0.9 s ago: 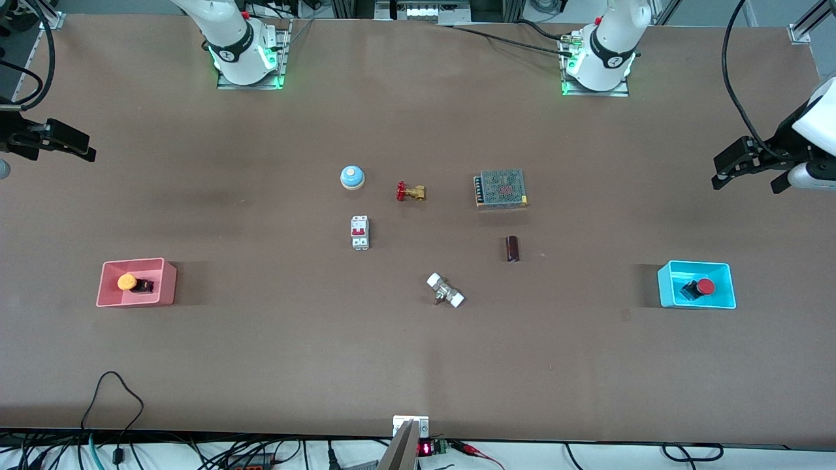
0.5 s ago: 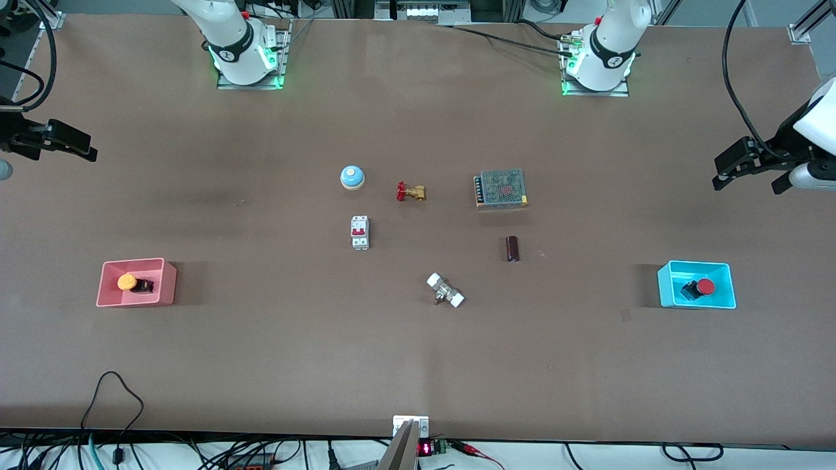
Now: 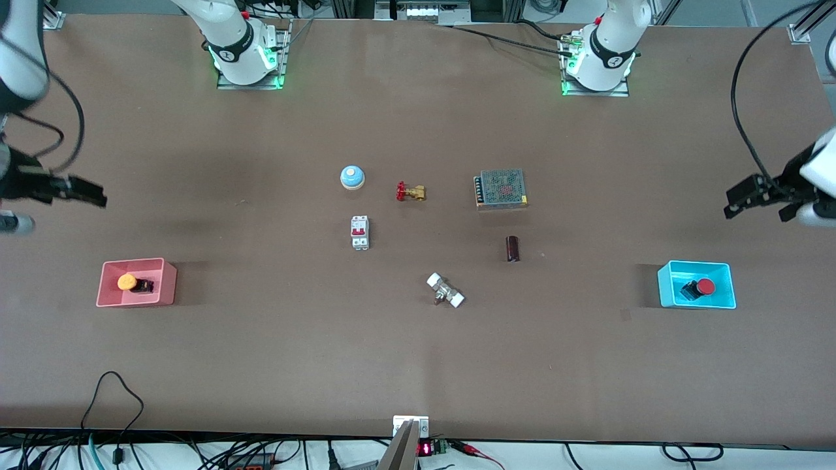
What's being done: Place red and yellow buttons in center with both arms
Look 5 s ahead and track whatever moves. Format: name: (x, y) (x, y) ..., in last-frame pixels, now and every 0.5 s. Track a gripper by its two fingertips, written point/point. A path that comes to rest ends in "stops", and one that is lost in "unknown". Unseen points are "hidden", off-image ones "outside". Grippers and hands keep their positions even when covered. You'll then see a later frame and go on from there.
red push button: (699, 289) (699, 289) (699, 289) (699, 289) (699, 289) (699, 289) (706, 277) (670, 268) (603, 262) (551, 267) (538, 269)
robot's left gripper: (728, 215)/(779, 217) (703, 250)/(747, 253) (693, 278)/(731, 279) (684, 287)/(721, 288) (689, 288)/(715, 288) (695, 288)/(712, 287) (702, 280)/(720, 280) (669, 266)/(688, 264) (599, 260)/(617, 257) (543, 266)/(558, 262) (533, 270)/(548, 266)
robot's right gripper: (52, 199)/(101, 202) (78, 250)/(122, 254) (88, 276)/(129, 278) (98, 284)/(138, 284) (102, 284)/(141, 283) (109, 285)/(147, 284) (113, 285)/(149, 283) (118, 286)/(147, 284) (122, 286)/(144, 284) (126, 286)/(141, 285) (115, 289)/(131, 288)

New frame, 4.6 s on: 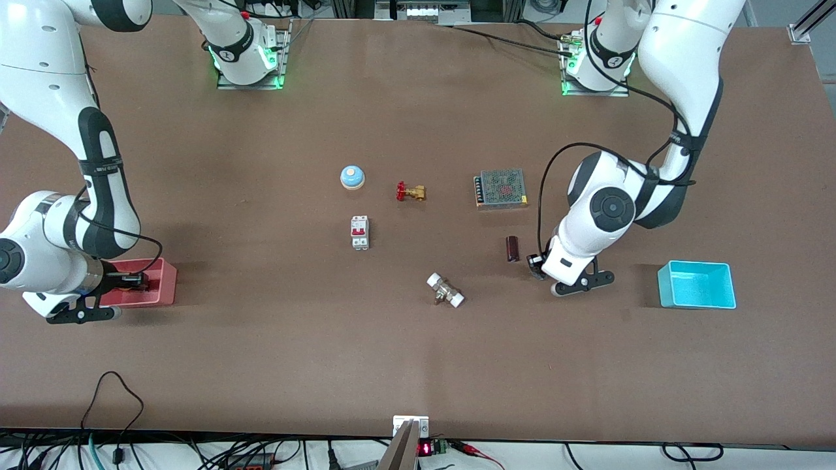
yellow push button: (135, 283) (146, 276) (157, 269) (180, 264) (227, 263) (273, 263) (295, 262) stops
robot's left gripper: (537, 268)/(552, 264) (532, 270)/(548, 266) (530, 275)/(562, 267) (579, 262)/(618, 254) (639, 225)/(686, 222) (673, 204)/(724, 204) (696, 193)/(750, 194) (703, 192)/(756, 194) stops
robot's right gripper: (125, 286)/(141, 285) (106, 287)/(123, 285) (96, 269)/(115, 266) (196, 266)/(213, 264) (250, 270)/(266, 269) (284, 268)/(298, 267) (287, 269)/(303, 268) (260, 272)/(298, 269) (190, 248)/(234, 248) (130, 229)/(177, 231) (45, 200)/(97, 204)

